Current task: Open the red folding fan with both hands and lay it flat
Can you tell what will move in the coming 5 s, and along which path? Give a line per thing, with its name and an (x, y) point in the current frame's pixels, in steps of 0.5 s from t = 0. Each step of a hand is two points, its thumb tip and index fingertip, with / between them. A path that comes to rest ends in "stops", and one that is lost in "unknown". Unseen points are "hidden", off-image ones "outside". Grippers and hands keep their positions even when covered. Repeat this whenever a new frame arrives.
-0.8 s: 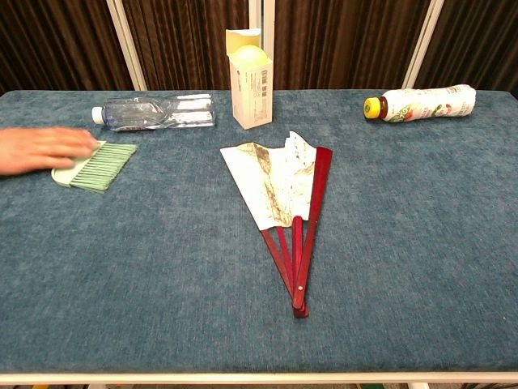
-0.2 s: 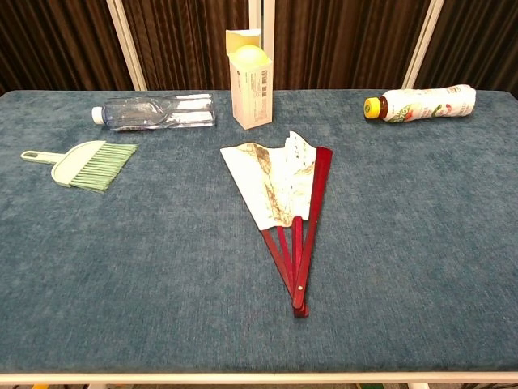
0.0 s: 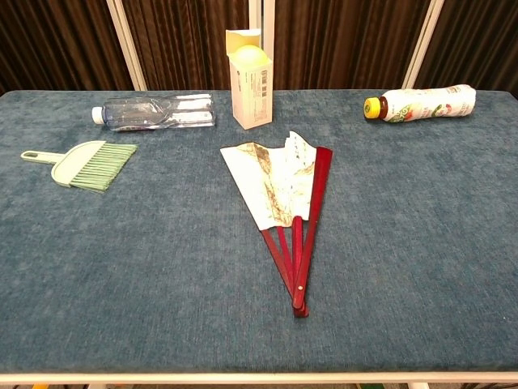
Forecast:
red folding fan: (282, 199) (282, 199) (281, 198) (271, 194) (250, 190) (237, 116) (214, 55) (193, 32) (186, 33) (190, 38) (202, 42)
left robot hand: outside outside outside outside outside outside (100, 88)/(97, 60) (147, 95)/(138, 78) (185, 89)/(164, 81) (182, 73)/(159, 85) (153, 75)/(127, 86)
right robot hand: outside outside (328, 213)/(300, 171) (307, 205)/(290, 184) (278, 184)/(269, 181) (264, 100)/(253, 90) (236, 27)/(229, 23) (207, 2)/(204, 0) (194, 5)/(192, 0) (194, 2)/(193, 0) (226, 0)/(224, 0)

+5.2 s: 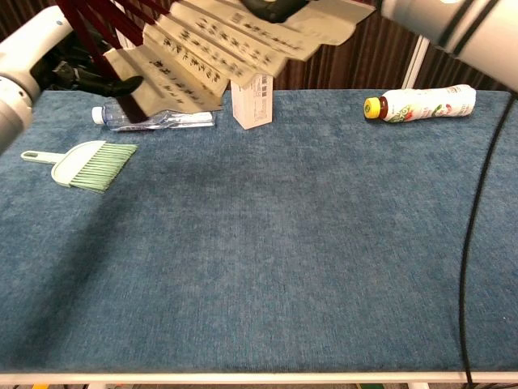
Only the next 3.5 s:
red folding fan: (206, 42) (235, 60) (241, 99) (257, 148) (273, 177) (282, 184) (292, 197) (292, 197)
left robot hand: (142, 79)/(113, 84) (87, 103)/(65, 95) (87, 130)/(79, 115) (108, 171)/(120, 121) (123, 193)/(148, 110) (117, 189)/(142, 92) (80, 168)/(99, 71) outside
right robot hand: (242, 0)/(240, 0) (338, 20)/(330, 1) (379, 77)/(360, 64) (396, 149)/(376, 116) (414, 210)/(376, 136) (446, 218)/(396, 122) (493, 185)/(458, 79) outside

